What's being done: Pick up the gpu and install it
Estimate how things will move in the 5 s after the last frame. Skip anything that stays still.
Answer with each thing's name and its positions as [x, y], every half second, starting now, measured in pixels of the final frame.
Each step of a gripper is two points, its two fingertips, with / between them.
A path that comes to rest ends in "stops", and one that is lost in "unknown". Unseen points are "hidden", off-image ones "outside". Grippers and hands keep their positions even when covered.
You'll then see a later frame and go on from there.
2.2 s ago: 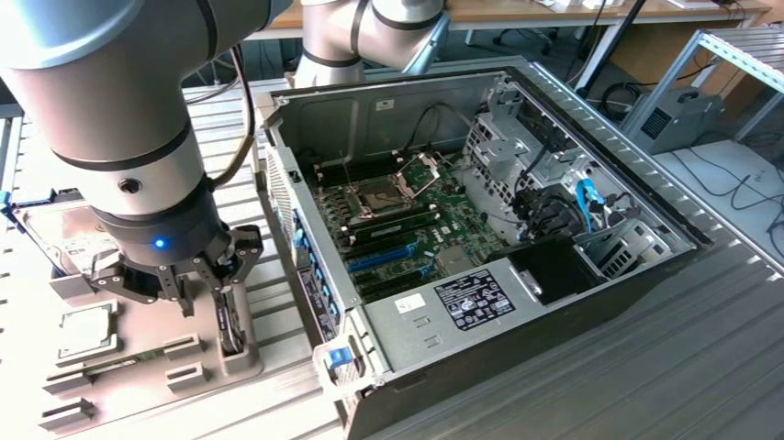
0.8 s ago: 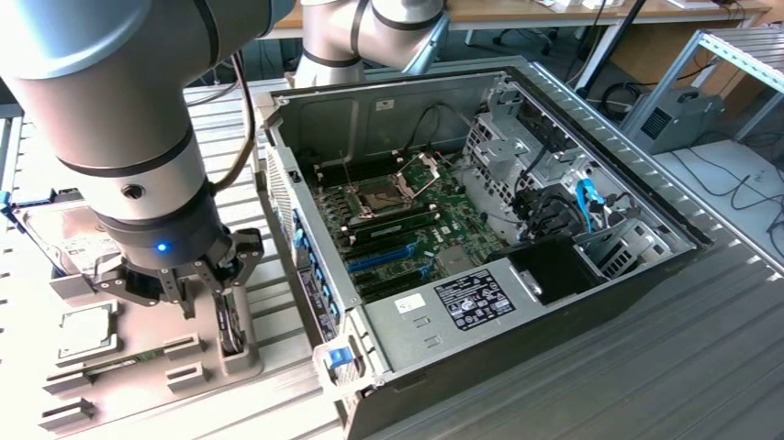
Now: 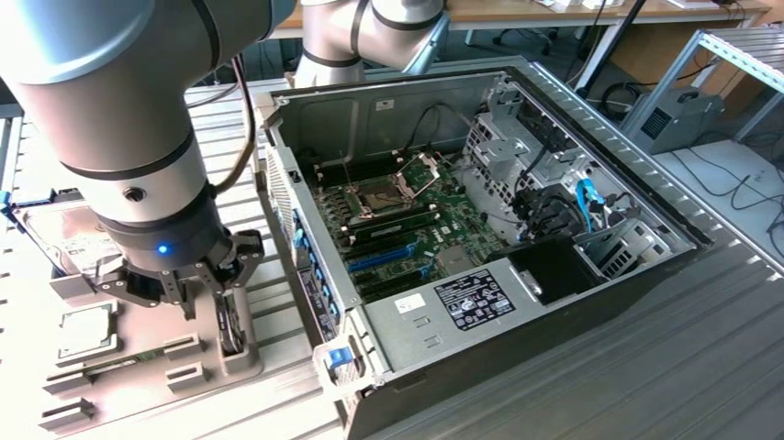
gripper: [223, 306]/[196, 313] [223, 307]/[196, 314] [224, 307]/[197, 314] [225, 308]/[198, 315] [227, 307]/[201, 313] [229, 306]/[202, 313] [229, 305]/[202, 312] [234, 298]/[208, 304] [233, 289]/[207, 295] [232, 281]/[206, 287] [233, 277]/[207, 283]

